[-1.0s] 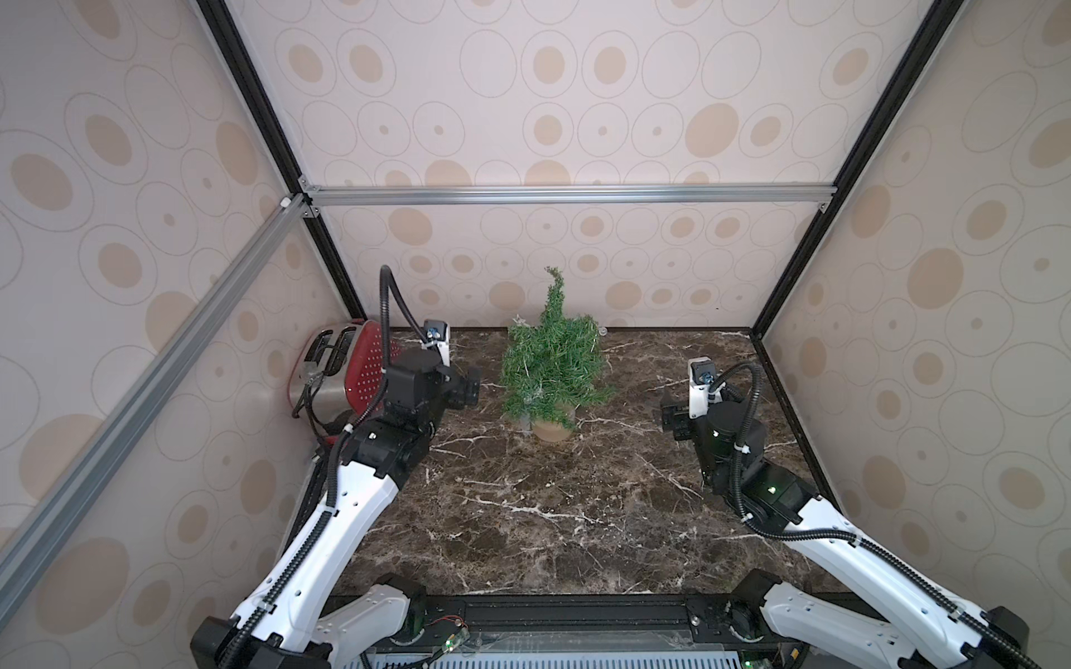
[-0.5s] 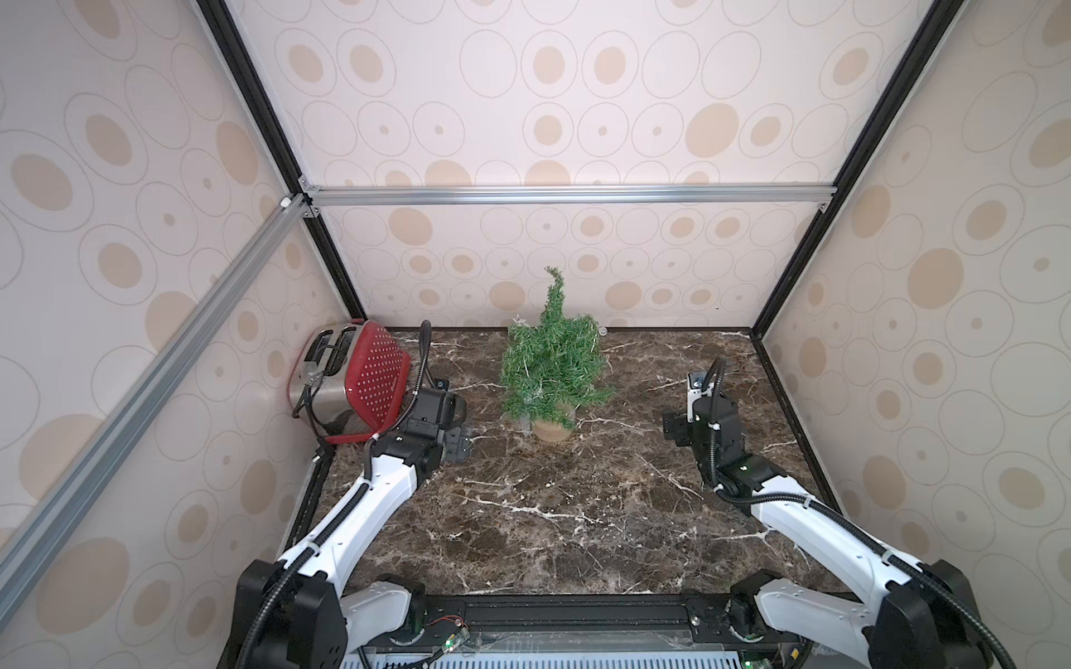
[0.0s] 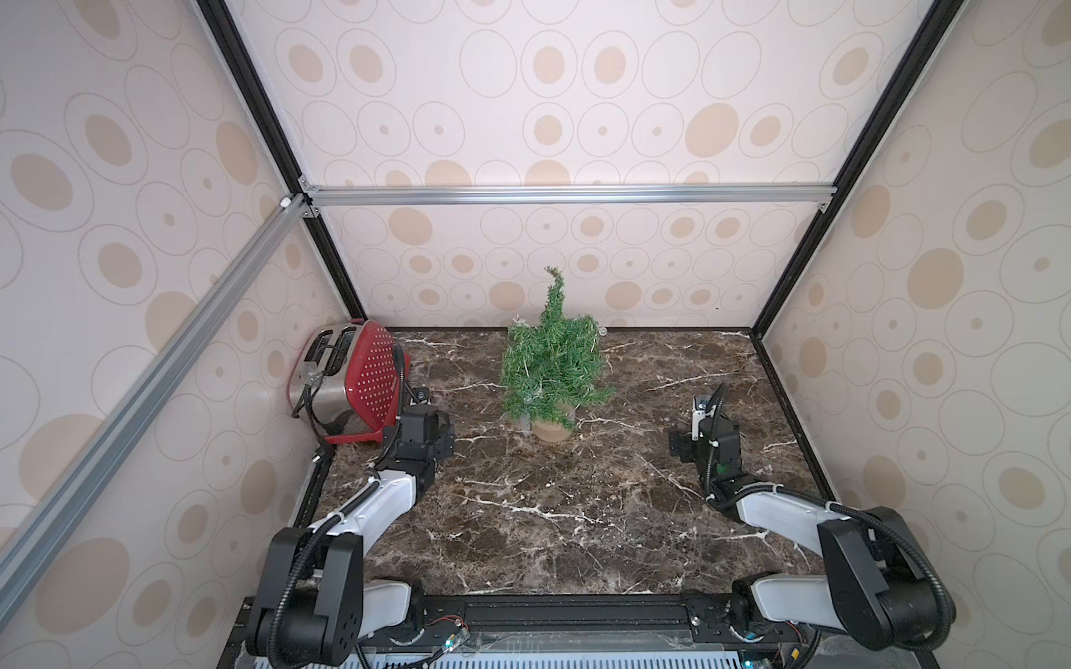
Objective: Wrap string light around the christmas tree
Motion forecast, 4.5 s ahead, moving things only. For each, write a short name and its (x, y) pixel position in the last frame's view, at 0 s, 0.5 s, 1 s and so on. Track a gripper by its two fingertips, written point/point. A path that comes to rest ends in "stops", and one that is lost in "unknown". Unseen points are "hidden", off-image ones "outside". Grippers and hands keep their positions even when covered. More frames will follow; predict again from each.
robot's left gripper: (396, 430)/(440, 429) (414, 417)/(456, 421) (405, 414)/(448, 415) (395, 420)/(437, 416) stops

